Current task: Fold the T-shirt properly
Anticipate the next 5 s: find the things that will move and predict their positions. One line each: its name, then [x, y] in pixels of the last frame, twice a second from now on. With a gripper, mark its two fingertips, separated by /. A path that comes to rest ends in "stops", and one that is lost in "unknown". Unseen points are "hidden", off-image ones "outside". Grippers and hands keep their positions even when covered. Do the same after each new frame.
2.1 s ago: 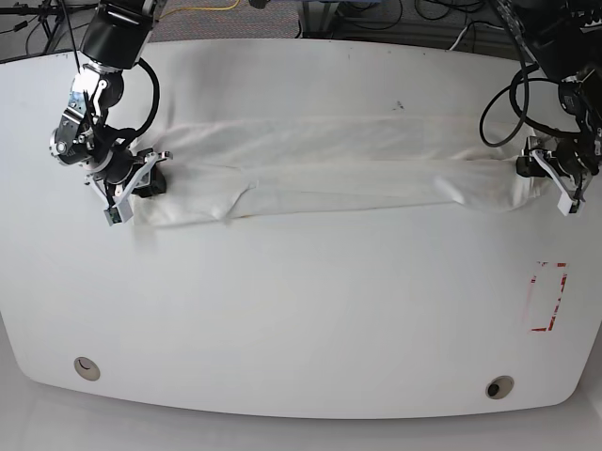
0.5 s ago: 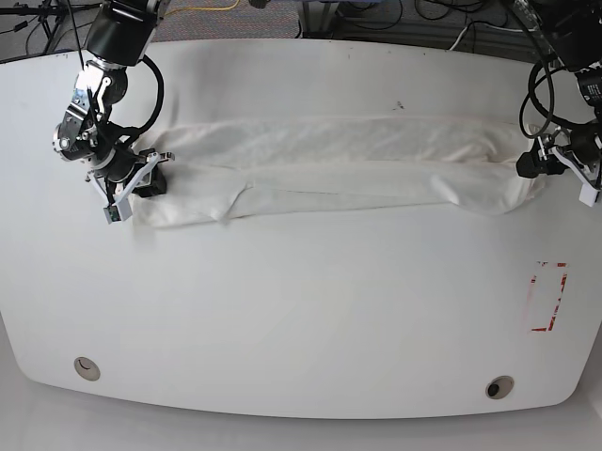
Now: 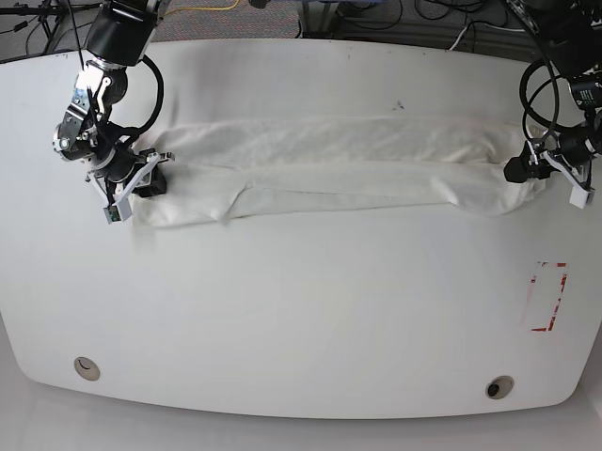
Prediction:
white T-shirt: [339, 167] [337, 168] [336, 172] [331, 175] [312, 175] [296, 175] [289, 175] stops
robot's left gripper: [531, 176]/[510, 181] [515, 175]/[506, 176] [517, 180]/[514, 180] [495, 204]/[491, 202] [446, 212]/[442, 209] [395, 207]/[392, 204] [380, 207]/[375, 202] [357, 212]/[335, 189] [396, 244]/[373, 221] [396, 213]/[373, 196] [353, 193]/[326, 179]

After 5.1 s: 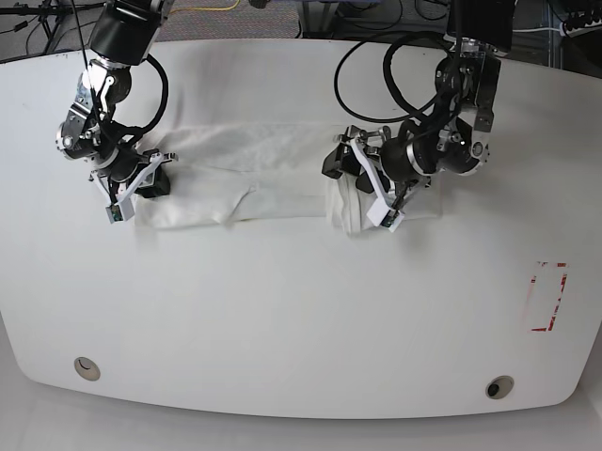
robot's left gripper: [352, 190]/[324, 177] [351, 193]/[320, 181] [353, 193]/[323, 179] [365, 192]/[335, 178] [350, 185]/[321, 173] [338, 179]/[334, 177] [332, 165]/[330, 163] [343, 154]/[341, 153] [338, 153]/[336, 151] [334, 147]/[332, 146] [320, 160]/[303, 146]

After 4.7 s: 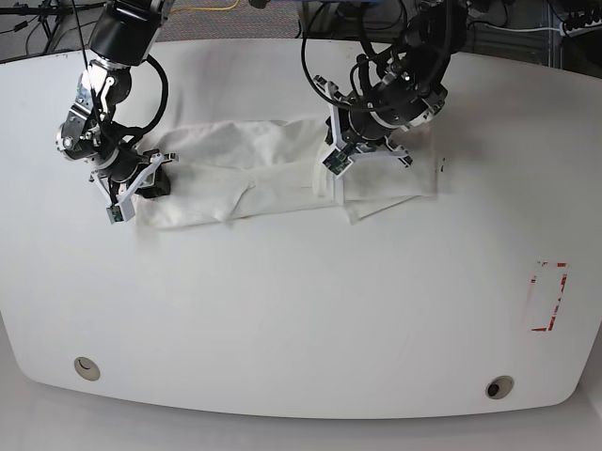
white T-shirt: [287, 165] [287, 165] [287, 165] [287, 165] [287, 165] [291, 169] [290, 173] [287, 174] [286, 174] [280, 175] [275, 176]
robot's left gripper: [328, 149]/[326, 147] [320, 170]/[296, 151] [379, 177]/[356, 163] [444, 177]/[422, 170] [438, 171]/[419, 165] [456, 189]/[438, 183] [456, 206]/[439, 198] [446, 223]/[429, 211] [438, 187]/[422, 179] [429, 179]/[423, 177] [420, 178]/[414, 176]
robot's right gripper: [166, 188]/[157, 189] [166, 188]/[157, 189] [167, 188]/[157, 189] [167, 188]/[158, 189] [167, 188]/[158, 189] [167, 188]/[158, 189] [176, 185]/[151, 190] [163, 199]/[136, 204] [136, 198]/[103, 198] [138, 198]/[106, 196] [121, 181]/[98, 169]

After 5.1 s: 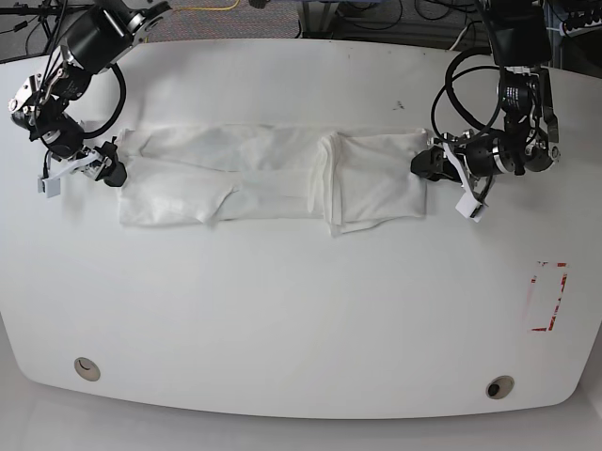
white T-shirt: [274, 176] [275, 176] [276, 176] [278, 176] [281, 178] [292, 182] [300, 185] [301, 186] [304, 186] [307, 186] [308, 182]
robot's left gripper: [421, 178]/[415, 175] [423, 178]/[417, 175] [423, 178]/[417, 175] [426, 179]/[420, 176] [422, 183]/[416, 180] [403, 186]/[397, 182] [386, 188]/[380, 185] [375, 186]/[368, 183] stops
robot's right gripper: [118, 184]/[96, 171] [123, 189]/[102, 176] [151, 199]/[132, 186] [157, 184]/[154, 183] [162, 194]/[158, 194] [236, 204]/[232, 207] [293, 202]/[289, 204] [309, 205]/[304, 208] [330, 204]/[326, 207] [344, 208]/[336, 213] [354, 214]/[316, 231]

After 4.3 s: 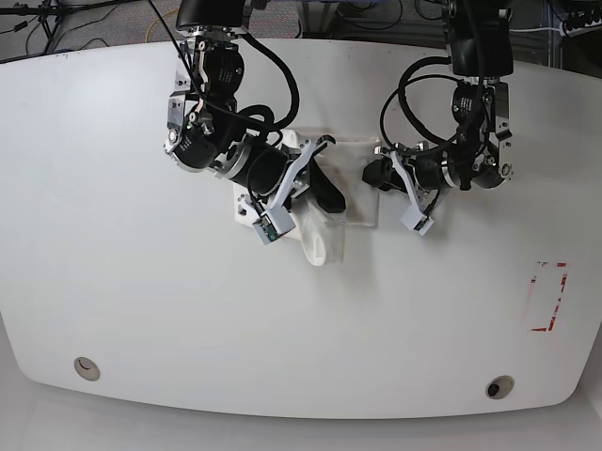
white T-shirt: [307, 187] [308, 184] [309, 180] [309, 178] [312, 177] [312, 177] [312, 177] [313, 175] [328, 177] [325, 186] [324, 189]
robot's left gripper: [374, 185]/[368, 182] [374, 185]/[367, 182] [378, 191]/[361, 183] [393, 214]/[376, 207] [510, 255]/[492, 247] outside/[586, 225] outside/[589, 205] outside/[585, 201] [593, 203]/[576, 199] [579, 200]/[562, 195] [564, 196]/[546, 190]
robot's right gripper: [339, 211]/[335, 213] [353, 206]/[320, 221] [351, 219]/[311, 238] [328, 215]/[288, 236] [329, 218]/[291, 237] [381, 233]/[347, 255] [393, 214]/[362, 241] [371, 208]/[361, 218] [383, 219]/[380, 222] [370, 241]/[368, 244] [367, 253]/[364, 257]

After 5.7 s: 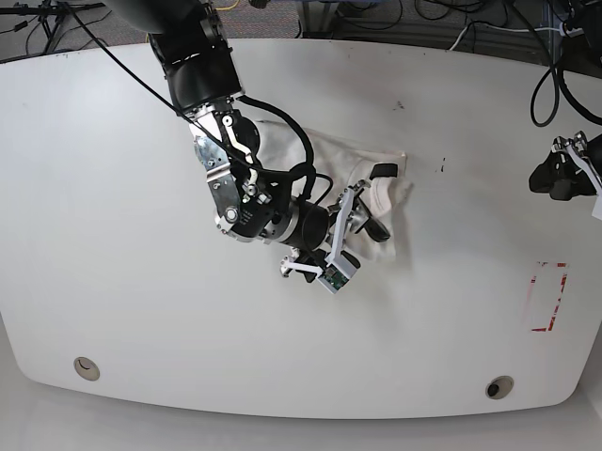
white T-shirt: [325, 189] [327, 192] [327, 193] [327, 193] [327, 193] [327, 193] [328, 193] [329, 194] [332, 193] [342, 191] [342, 189]
robot's left gripper: [552, 201]/[534, 194] [504, 195]/[485, 182] [451, 211]/[429, 195] [398, 209]/[376, 190] [397, 197]/[376, 179] [398, 199]/[376, 182] [396, 192]/[375, 177] [386, 190]/[383, 188] [393, 202]/[390, 199] [412, 198]/[408, 195] [415, 184]/[411, 181]
robot's right gripper: [381, 241]/[359, 262] [383, 250]/[337, 287] [352, 204]/[310, 238] [308, 233]/[271, 256] [312, 232]/[275, 256] [312, 231]/[275, 255] [317, 226]/[281, 252] stops

